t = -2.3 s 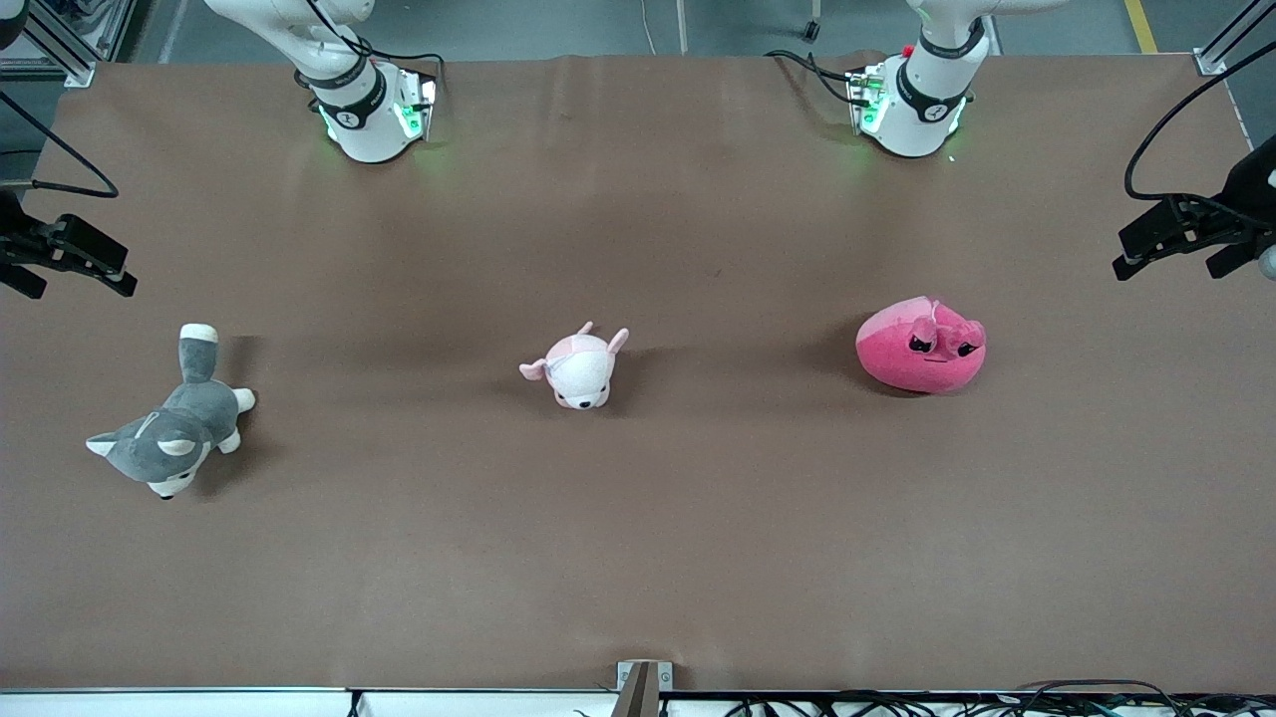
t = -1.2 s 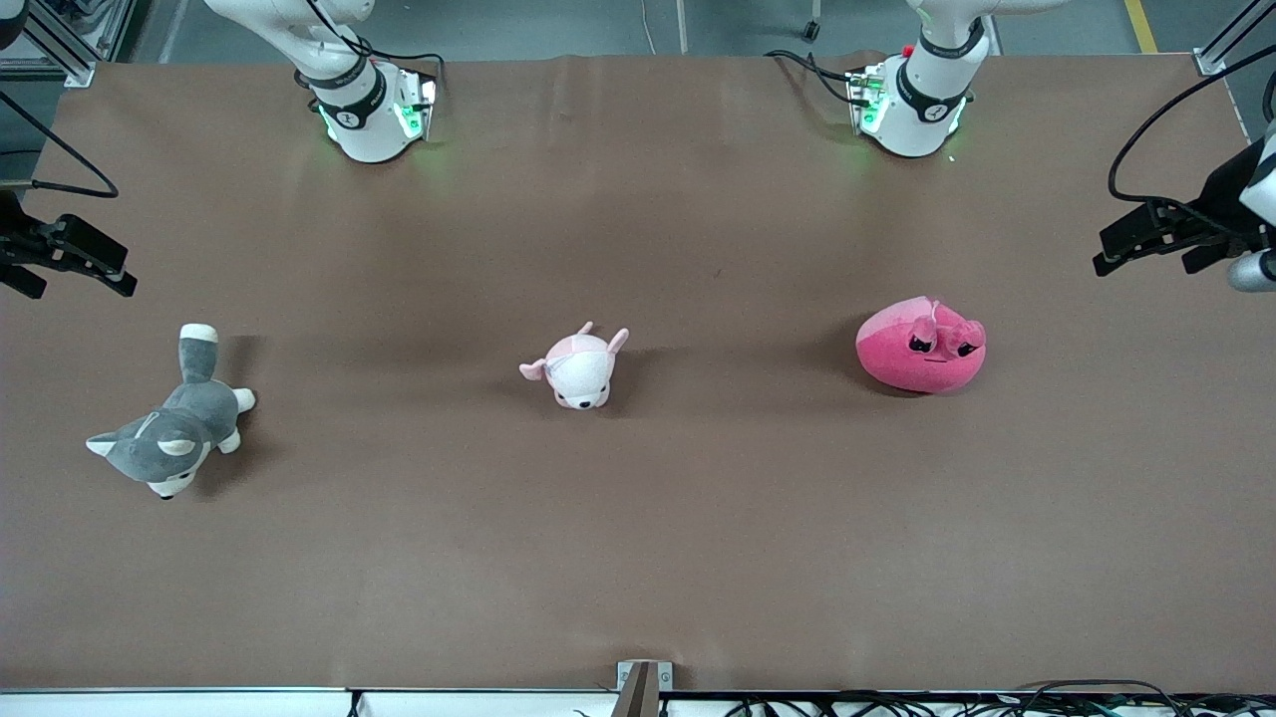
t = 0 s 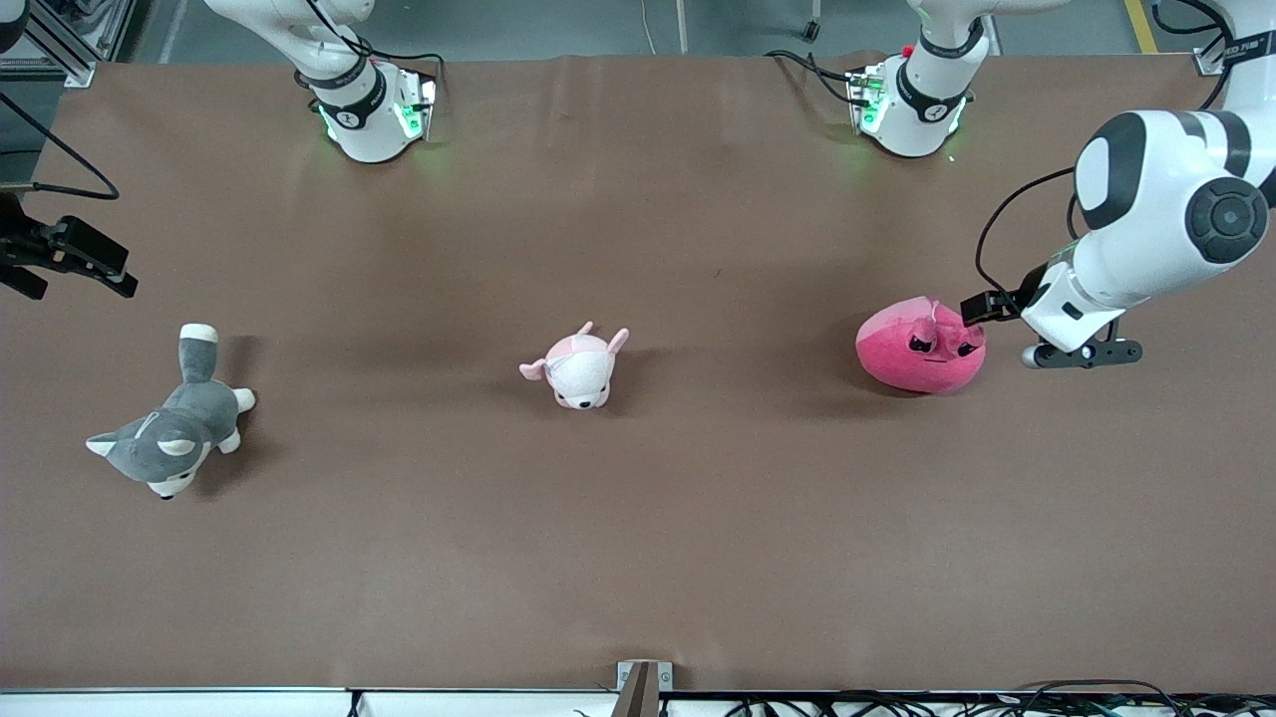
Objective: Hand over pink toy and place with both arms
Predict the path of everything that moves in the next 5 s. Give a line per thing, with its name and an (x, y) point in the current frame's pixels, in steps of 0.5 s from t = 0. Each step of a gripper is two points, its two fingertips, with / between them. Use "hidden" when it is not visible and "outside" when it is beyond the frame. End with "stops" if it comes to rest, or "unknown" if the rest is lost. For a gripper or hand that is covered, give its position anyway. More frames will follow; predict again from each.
bright pink round plush toy: (921, 347) (921, 347) (921, 347) (912, 344) (847, 323) (781, 302) (711, 281) (582, 250) (540, 251) stops
robot's left gripper: (969, 321)/(1030, 318) (957, 336)/(1012, 334) (947, 349)/(989, 347) (949, 349)/(969, 348) (962, 337)/(968, 336) (907, 321)/(914, 320) (738, 256)/(744, 254) (579, 215)/(586, 213) (550, 230)/(556, 228) stops
robot's right gripper: (45, 292)/(129, 290) (44, 293)/(128, 292) (48, 294)/(131, 293) (92, 311)/(173, 306) (134, 324)/(211, 317) (151, 334)/(226, 326) (173, 335)/(246, 325) (283, 310)/(331, 294) (366, 278)/(402, 272) (435, 242)/(476, 236) (457, 231)/(501, 222)

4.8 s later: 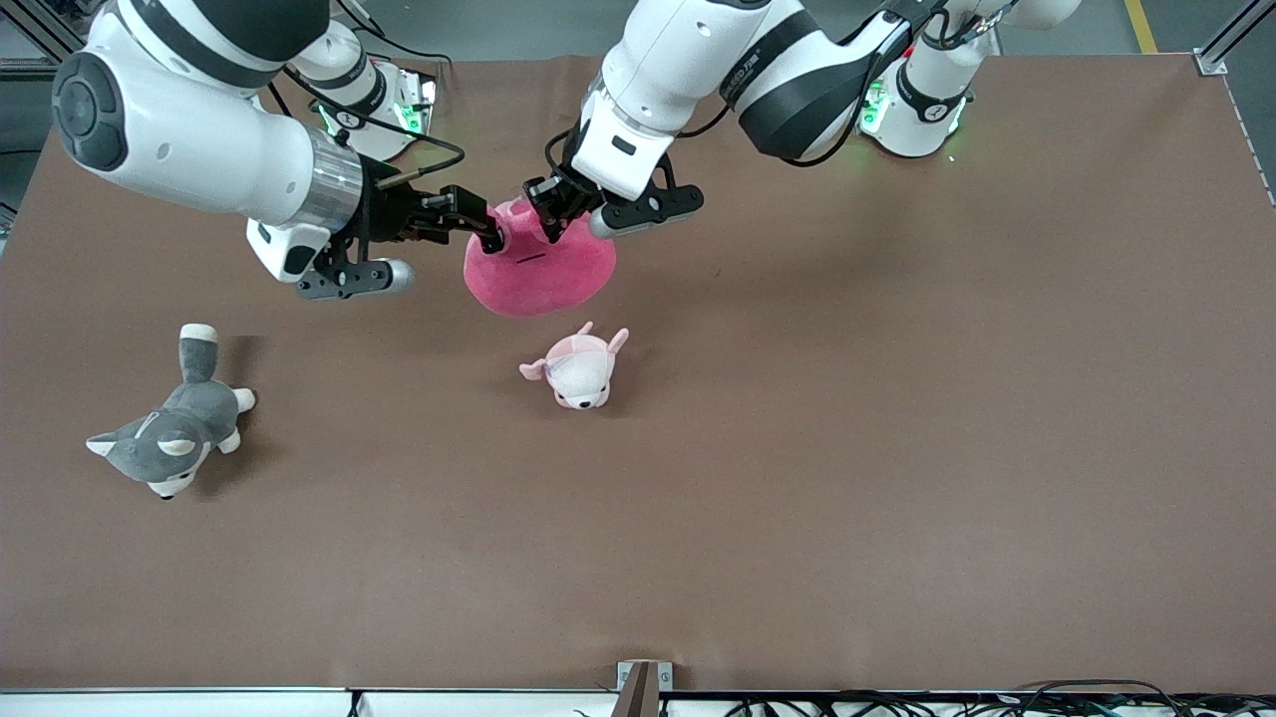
bright pink round plush toy: (538, 259) (540, 261) (550, 258) (534, 266) (489, 285) (341, 342) (358, 383) (366, 404) (358, 408) (357, 412) (344, 420)
robot's left gripper: (546, 230)/(552, 228) (546, 231)/(553, 230) (548, 234)/(555, 232) (540, 236)/(564, 230) (611, 217)/(681, 206) (805, 165)/(889, 164) (935, 170)/(1021, 170) (1027, 205)/(1113, 205) (1083, 242)/(1167, 243) (1109, 269)/(1194, 271) (1116, 269)/(1202, 271)
robot's right gripper: (449, 235)/(493, 227) (469, 230)/(514, 221) (489, 227)/(502, 225) (491, 225)/(498, 224) (438, 252)/(444, 250) (308, 306)/(312, 303) (318, 357)/(322, 355) (329, 385)/(333, 384) (316, 390)/(320, 388) (312, 392)/(328, 389) (210, 372)/(259, 371)

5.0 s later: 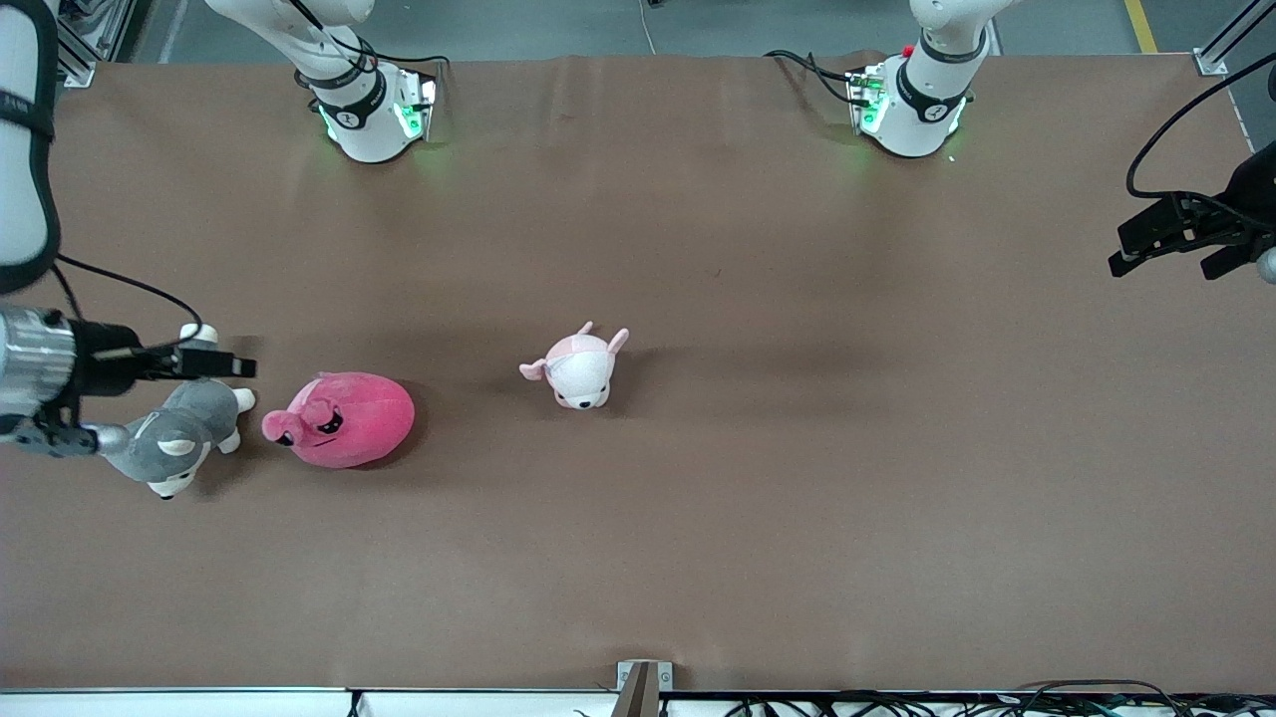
robot's left gripper: (1117, 269)/(1203, 271) (1129, 274)/(1216, 274) (1140, 277)/(1227, 275) (1128, 278)/(1216, 277) (1131, 277)/(1219, 277) (1133, 276)/(1221, 275) (1134, 267)/(1222, 266) stops
robot's right gripper: (199, 368)/(250, 367) (86, 331)/(161, 329) (26, 321)/(112, 323) (13, 309)/(101, 312) (35, 292)/(120, 295) (47, 279)/(130, 282) stops

